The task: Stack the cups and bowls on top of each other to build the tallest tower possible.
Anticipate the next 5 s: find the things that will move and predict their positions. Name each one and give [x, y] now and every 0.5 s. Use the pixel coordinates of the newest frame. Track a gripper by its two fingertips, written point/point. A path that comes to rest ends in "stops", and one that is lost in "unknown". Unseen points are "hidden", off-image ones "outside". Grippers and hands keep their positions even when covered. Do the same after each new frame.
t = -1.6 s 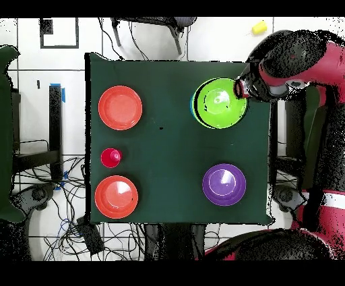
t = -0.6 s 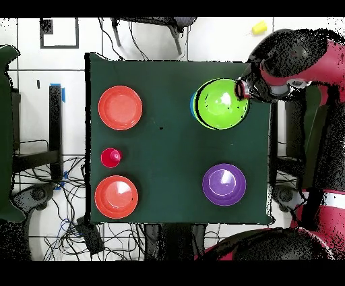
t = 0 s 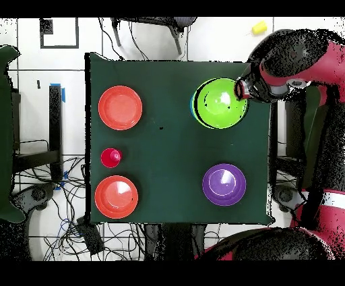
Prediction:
green bowl: [220, 103] [220, 102] [220, 102] [220, 101] [219, 100] [219, 99] [219, 99] [220, 99] [220, 97] stops

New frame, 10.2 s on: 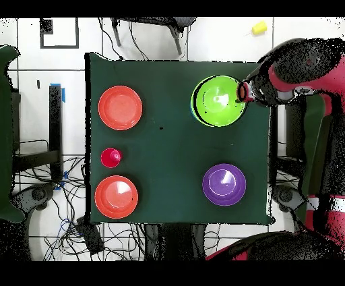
green bowl: [218, 101] [221, 101] [222, 100] [220, 99] [219, 97] [218, 96] [218, 96] [218, 96] [223, 105] [231, 112] [231, 112]
gripper: [240, 101]/[240, 101] [242, 97]/[242, 97] [243, 96]/[243, 96] [242, 95]/[242, 95] [240, 94]/[240, 94] [240, 94]/[240, 94] [240, 94]/[240, 94] [240, 94]/[240, 94] [236, 94]/[243, 94] stops

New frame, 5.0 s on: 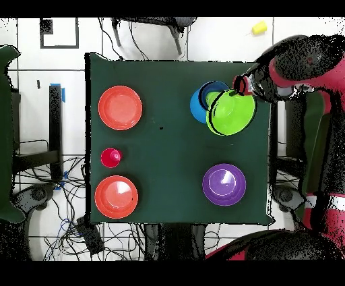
green bowl: [231, 112] [222, 103] [217, 92] [217, 93] [216, 92] [217, 91] [217, 90] [213, 90] [199, 93] [172, 94] [153, 103]
gripper: [234, 94]/[245, 93] [236, 94]/[243, 94] [239, 93]/[239, 93] [239, 93]/[239, 93] [238, 93]/[238, 93] [240, 92]/[240, 92] [241, 92]/[241, 92] [240, 88]/[240, 88] [231, 91]/[231, 91] [203, 89]/[203, 89] [180, 96]/[180, 96]

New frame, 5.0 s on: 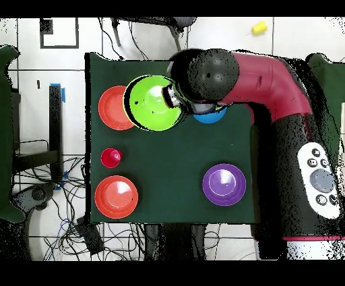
green bowl: [153, 103] [165, 107] [176, 112] [180, 115] [186, 119] [189, 123] stops
gripper: [180, 96]/[180, 96] [188, 102]/[188, 102] [200, 108]/[200, 108] [202, 111]/[202, 111] [197, 116]/[208, 114] [198, 117]/[209, 115] [198, 119]/[210, 116] [194, 128]/[206, 126] [190, 123]/[203, 122] [179, 107]/[192, 106] [158, 94]/[171, 92]

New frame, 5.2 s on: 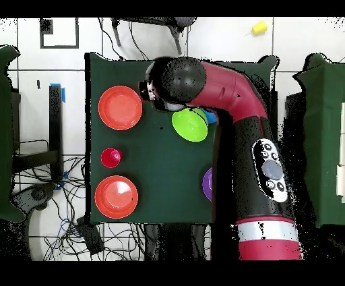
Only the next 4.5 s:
gripper: [152, 92]/[165, 90] [147, 90]/[159, 87] [145, 99]/[157, 98] [135, 116]/[147, 115] [125, 124]/[136, 123] [127, 128]/[138, 130] [139, 131]/[149, 132] [136, 134]/[147, 135] [125, 130]/[135, 131] [123, 132]/[133, 133]

